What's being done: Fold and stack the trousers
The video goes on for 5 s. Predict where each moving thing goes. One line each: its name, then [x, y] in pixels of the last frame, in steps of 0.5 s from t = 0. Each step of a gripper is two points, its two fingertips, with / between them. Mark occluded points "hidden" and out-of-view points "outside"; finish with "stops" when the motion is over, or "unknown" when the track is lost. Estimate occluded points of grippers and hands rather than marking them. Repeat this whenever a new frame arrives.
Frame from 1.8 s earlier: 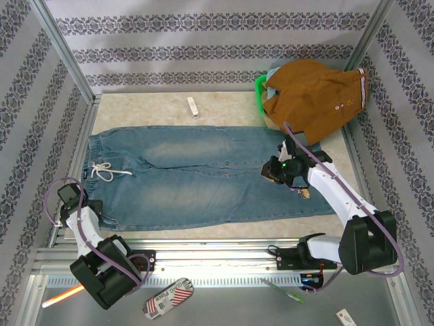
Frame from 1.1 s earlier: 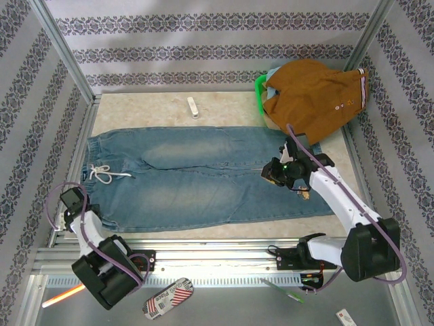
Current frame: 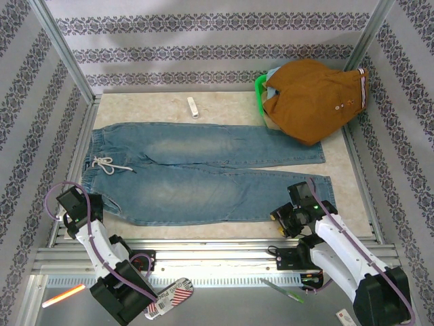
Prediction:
blue denim trousers: [204, 173] [204, 173] [200, 174] [197, 175] [195, 172] [193, 167] [191, 157] [192, 149] [193, 147] [194, 153] [195, 167]
robot's left gripper: [96, 201]/[96, 201] [95, 200]/[95, 200] [92, 195]/[92, 195] [76, 172]/[76, 172] [73, 172]/[73, 172] [76, 153]/[76, 153] [77, 135]/[77, 135] [89, 125]/[94, 115] [100, 131]/[107, 116] [131, 153]/[136, 142] [127, 185]/[133, 173]
robot's right gripper: [274, 218]/[280, 228] [282, 213]/[287, 224] [287, 205]/[287, 205] [292, 183]/[292, 184] [297, 185]/[297, 185] [285, 149]/[285, 149] [270, 121]/[270, 121] [263, 117]/[273, 119] [231, 123]/[243, 123] [223, 152]/[223, 152] [234, 179]/[234, 179]

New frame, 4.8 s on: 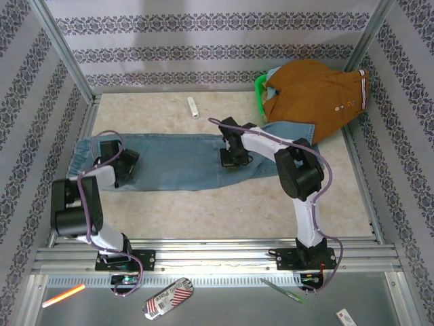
blue denim trousers: [194, 160] [196, 177] [197, 177] [198, 174] [199, 172] stops
robot's left gripper: [130, 168]/[135, 157] [122, 196]/[128, 183] [127, 189]/[133, 176] [132, 183]/[138, 169] [131, 180]/[137, 167] [132, 179]/[138, 166] [133, 175]/[138, 161] [128, 144]/[137, 128] [135, 142]/[152, 138] [147, 148]/[148, 148] [145, 143]/[145, 143]
robot's right gripper: [230, 166]/[230, 166] [234, 185]/[239, 185] [296, 165]/[308, 175] [309, 179]/[317, 190] [313, 182]/[314, 182] [339, 176]/[339, 176] [323, 167]/[330, 178] [231, 143]/[242, 145] [218, 147]/[231, 141] [224, 153]/[224, 153] [225, 147]/[225, 147]

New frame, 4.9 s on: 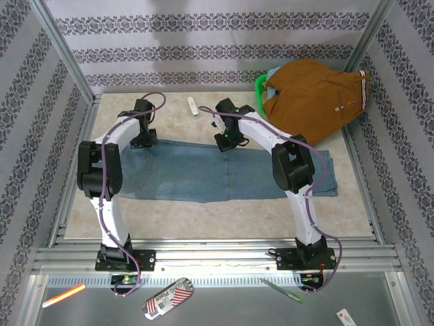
blue denim trousers: [200, 171] [202, 168] [203, 160] [204, 158] [204, 157] [205, 156] [205, 156] [205, 156] [200, 160] [192, 174] [186, 177]
robot's left gripper: [145, 145]/[145, 145] [144, 137]/[144, 137] [146, 126]/[146, 126] [140, 127]/[158, 125] [149, 148]/[173, 148] [156, 162]/[178, 159] [146, 165]/[167, 158] [155, 143]/[174, 135] [140, 157]/[151, 141] [133, 165]/[146, 149] [196, 180]/[215, 175]
robot's right gripper: [225, 148]/[225, 148] [228, 140]/[228, 140] [230, 133]/[230, 133] [234, 138]/[243, 137] [225, 157]/[237, 155] [237, 167]/[245, 168] [242, 169]/[251, 171] [255, 154]/[257, 155] [255, 166]/[255, 166] [245, 178]/[245, 178] [277, 163]/[284, 168]

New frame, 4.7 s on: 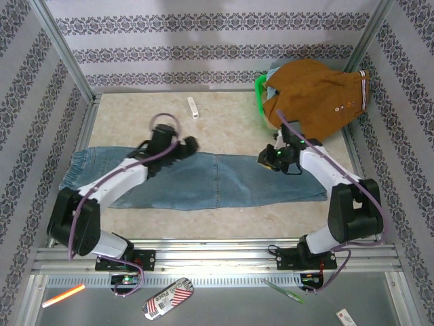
blue denim trousers: [189, 179] [184, 176] [181, 174] [178, 173] [176, 171] [198, 175] [194, 177] [187, 178] [184, 178] stops
robot's left gripper: [175, 154]/[193, 145] [190, 175]/[208, 170] [175, 166]/[193, 161] [175, 166]/[194, 162] [177, 170]/[195, 166] [218, 177]/[235, 176] [194, 166]/[211, 161] [160, 186]/[178, 179] [161, 185]/[179, 177] [160, 177]/[177, 170] [196, 165]/[213, 165]
robot's right gripper: [259, 162]/[263, 165] [279, 164]/[289, 171] [289, 170]/[303, 177] [298, 174]/[307, 180] [305, 170]/[305, 170] [308, 152]/[308, 152] [254, 153]/[254, 153] [221, 164]/[222, 164] [201, 171]/[205, 172] [211, 162]/[224, 165] [263, 175]/[277, 183]

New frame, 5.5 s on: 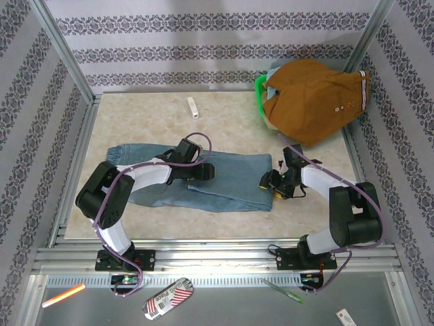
blue denim trousers: [184, 179] [184, 179] [192, 178] [214, 172] [231, 167] [235, 165] [226, 168] [218, 171] [213, 173] stops
robot's left gripper: [195, 175]/[211, 174] [196, 174]/[211, 174] [178, 165]/[197, 162] [129, 180]/[147, 167] [158, 183]/[173, 176] [159, 183]/[174, 174] [157, 194]/[171, 184] [158, 194]/[170, 184] [157, 194]/[169, 183] [146, 188]/[159, 176] [168, 162]/[182, 156]
robot's right gripper: [262, 186]/[273, 193] [259, 186]/[265, 190] [268, 179]/[269, 179] [285, 165]/[285, 165] [294, 148]/[294, 148] [278, 137]/[279, 137] [250, 143]/[250, 143] [214, 152]/[215, 152] [183, 172]/[187, 172] [165, 174]/[175, 177] [223, 159]/[223, 159]

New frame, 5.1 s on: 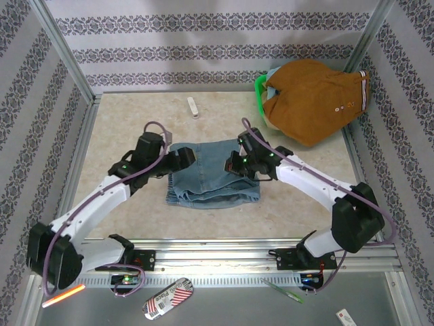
blue denim trousers: [213, 174] [211, 175] [209, 176] [208, 177] [213, 178] [217, 180] [222, 179] [225, 175] [228, 172] stops
robot's left gripper: [178, 162]/[193, 157] [173, 189]/[187, 183] [164, 181]/[181, 177] [164, 175]/[181, 172] [191, 148]/[206, 146] [182, 138]/[198, 137] [194, 209]/[205, 211] [202, 191]/[203, 191] [191, 195]/[199, 197] [204, 208]/[213, 211] [209, 207]/[209, 207]
robot's right gripper: [226, 169]/[226, 169] [222, 196]/[223, 197] [228, 156]/[230, 157] [230, 163]/[230, 163] [232, 198]/[232, 198] [237, 191]/[237, 191] [241, 193]/[241, 193] [245, 190]/[245, 190] [243, 192]/[244, 192] [245, 191]/[245, 191] [249, 193]/[249, 193]

